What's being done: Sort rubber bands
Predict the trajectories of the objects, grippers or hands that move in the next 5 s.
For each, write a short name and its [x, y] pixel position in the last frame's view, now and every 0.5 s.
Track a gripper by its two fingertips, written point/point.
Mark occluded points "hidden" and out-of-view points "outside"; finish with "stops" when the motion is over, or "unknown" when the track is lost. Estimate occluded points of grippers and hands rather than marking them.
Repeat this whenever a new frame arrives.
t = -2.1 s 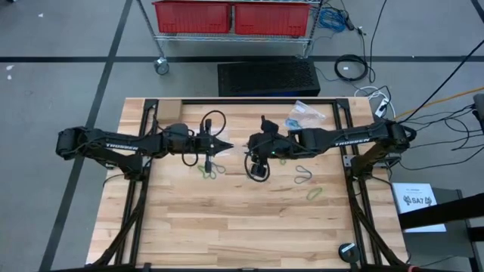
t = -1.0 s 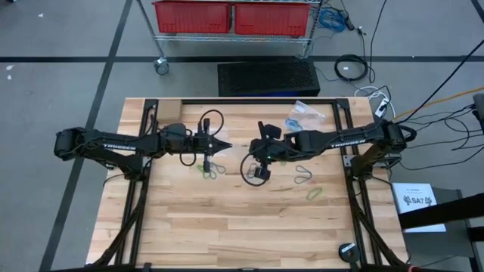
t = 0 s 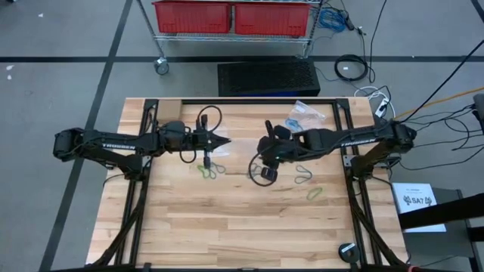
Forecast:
robot's left gripper: [230, 140]/[230, 140] [231, 141]/[231, 141] [231, 141]/[231, 141] [231, 141]/[231, 141] [231, 145]/[231, 145] [233, 145]/[233, 145] [233, 145]/[233, 145] [236, 148]/[236, 148] stops
robot's right gripper: [259, 157]/[261, 151] [251, 143]/[251, 142] [247, 143]/[247, 143] [240, 148]/[240, 148] [237, 143]/[237, 143] [230, 147]/[230, 146] [226, 150]/[231, 139] [231, 157]/[234, 146] [234, 147]/[234, 147] [232, 146]/[235, 139] [234, 162]/[237, 150]

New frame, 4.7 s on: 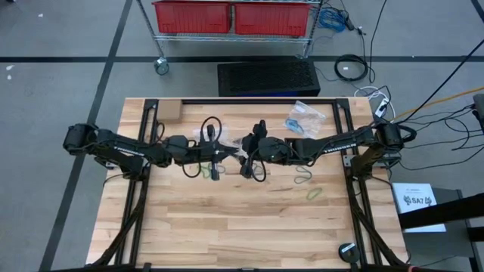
green rubber band: hidden hidden [282, 158] [282, 158] [282, 158] [282, 158] hidden hidden [250, 152] stops
robot's right gripper: [230, 154]/[234, 143] [240, 158]/[244, 146] [250, 150]/[253, 137] [278, 156]/[284, 146] [282, 157]/[289, 150] [279, 159]/[286, 153] [276, 161]/[276, 161] [259, 172]/[259, 172] [251, 149]/[251, 149] [247, 150]/[248, 148] [246, 159]/[249, 148]

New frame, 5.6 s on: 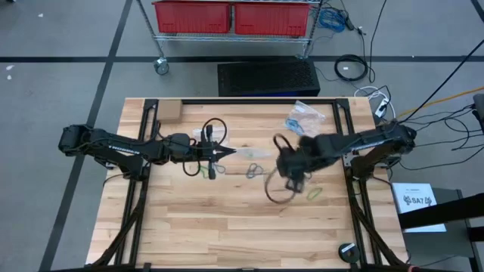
clear zip bag: [253, 153] [253, 153] [253, 152] [253, 151] [253, 151] [253, 151] [253, 151] [251, 149] [240, 142] [230, 134] [216, 128]
green rubber band: [250, 153] [250, 153] [250, 153] [249, 152] [249, 152] [249, 152] [248, 151] [246, 150] [238, 144] [229, 138] [216, 131]
green rubber band: [314, 194] hidden hidden hidden hidden hidden hidden [243, 149] [237, 143] [231, 138] [218, 130]
robot's left gripper: [236, 151]/[236, 151] [236, 150]/[236, 150] [236, 149]/[236, 149] [236, 149]/[236, 149] [236, 149]/[236, 149] [236, 149]/[236, 149] [236, 149]/[236, 149] [236, 149]/[236, 149] [234, 142]/[234, 142] [215, 131]/[215, 131] [200, 126]/[200, 126]
robot's right gripper: [291, 173]/[294, 163] [314, 202]/[316, 193] [313, 195]/[314, 186] [310, 194]/[310, 189] [293, 196]/[293, 196] [264, 157]/[264, 157] [250, 150]/[250, 150] [247, 148]/[248, 145] [250, 151]/[253, 140] [245, 172]/[245, 163] [215, 182]/[214, 172]

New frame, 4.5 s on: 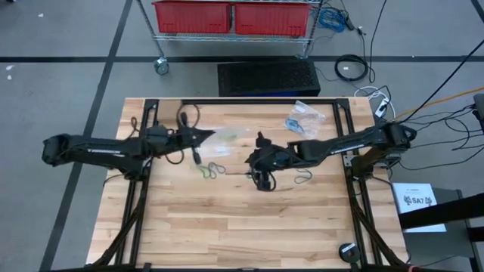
clear zip bag: [230, 134] [216, 128] [215, 127] [215, 127] [216, 129] [218, 133] [219, 136] [220, 138] [220, 140] [221, 142] [223, 144]
green rubber band: [229, 138] [216, 131] [215, 130] [214, 130] [215, 132] [217, 135] [219, 138] [219, 139] [219, 142] [220, 144] [222, 146]
green rubber band: [231, 138] [218, 130] [216, 129] [216, 129] [216, 131] [218, 134] [219, 137] [220, 139] [220, 141] [221, 143] [223, 146]
green rubber band: [204, 172] [204, 172] [204, 172] hidden hidden hidden [213, 140] [215, 140] [217, 141] [218, 143] [219, 145]
robot's left gripper: [215, 131]/[215, 131] [200, 126]/[200, 126] [199, 125]/[199, 125] [199, 125]/[199, 125] [199, 126]/[199, 126] [203, 132]/[203, 132] [205, 136]/[205, 136] [205, 139]/[205, 139] stops
robot's right gripper: [245, 172]/[245, 163] [215, 182]/[214, 172] [205, 183]/[203, 175] [206, 177]/[206, 177] [208, 171]/[208, 171] [211, 150]/[211, 150] [217, 141]/[217, 141] [222, 140]/[222, 140] [223, 139]/[223, 139] [220, 142]/[220, 142] [220, 149]/[221, 142]

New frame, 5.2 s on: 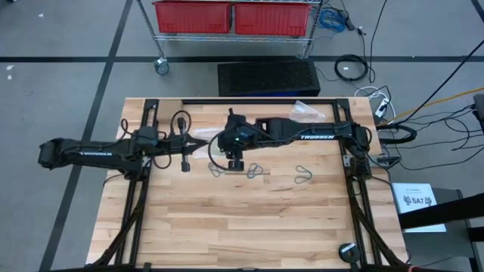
clear zip bag: [223, 144] [223, 150] [225, 172] [228, 192] [229, 201] [229, 203] [228, 203] stops
green rubber band: [222, 147] [222, 152] [223, 173] [225, 187] stops
green rubber band: [223, 147] [224, 152] [224, 173] [226, 187] stops
green rubber band: [219, 146] [220, 152] [221, 172] [223, 187] [225, 190] stops
robot's left gripper: [209, 142]/[209, 142] [211, 143]/[211, 143] [214, 168]/[214, 168] [218, 203]/[218, 203] [222, 216]/[219, 222] [226, 212]/[221, 222] [228, 202]/[225, 212] [228, 194]/[224, 203] [228, 191]/[224, 201] [217, 190]/[215, 196] [208, 196]/[208, 196]
robot's right gripper: [221, 150]/[221, 141] [249, 147]/[249, 142] [267, 183]/[267, 183] [262, 215]/[262, 215] [256, 211]/[258, 208] [252, 200]/[257, 196] [245, 201]/[247, 199] [245, 208]/[246, 207] [246, 212]/[245, 204] [238, 214]/[238, 214] [245, 215]/[245, 215]

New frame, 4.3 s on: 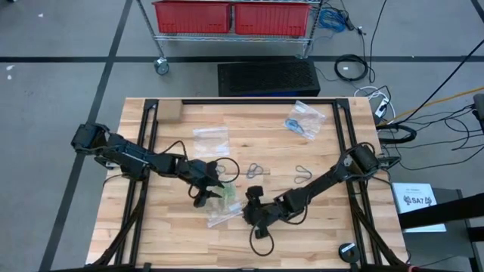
clear zip bag: [225, 202] [225, 202] [225, 202] [224, 202] [225, 203] [226, 203] [228, 202] [230, 197] [232, 185] [233, 181] [235, 180]
green rubber band: [226, 191] [224, 191] [222, 190] [221, 191] [220, 195] [218, 199] [216, 201] [221, 198] [228, 188] [233, 183] [234, 182]
green rubber band: [228, 191] [226, 191] [224, 190] [222, 191] [221, 195] [220, 197] [218, 199] [222, 197] [229, 188] [234, 183] [236, 182]
green rubber band: [225, 192] [223, 191] [221, 191] [220, 192] [219, 196] [217, 199] [216, 202] [220, 198] [227, 189] [232, 184] [233, 183]
robot's left gripper: [224, 188]/[221, 197] [211, 193]/[210, 193] [210, 204]/[210, 204] [215, 192]/[215, 192] [211, 205]/[211, 205] [222, 201]/[222, 201] [214, 186]/[214, 186] [215, 177]/[215, 179] [219, 174]/[217, 180] [224, 174]/[224, 181] [225, 177]/[224, 183]
robot's right gripper: [243, 216]/[242, 211] [243, 219]/[243, 219] [247, 208]/[247, 208] [250, 207]/[250, 207] [244, 184]/[244, 184] [247, 185]/[248, 183] [236, 189]/[241, 181] [236, 183]/[236, 182] [242, 179]/[242, 179] [242, 180]/[242, 180] [243, 183]/[243, 183]

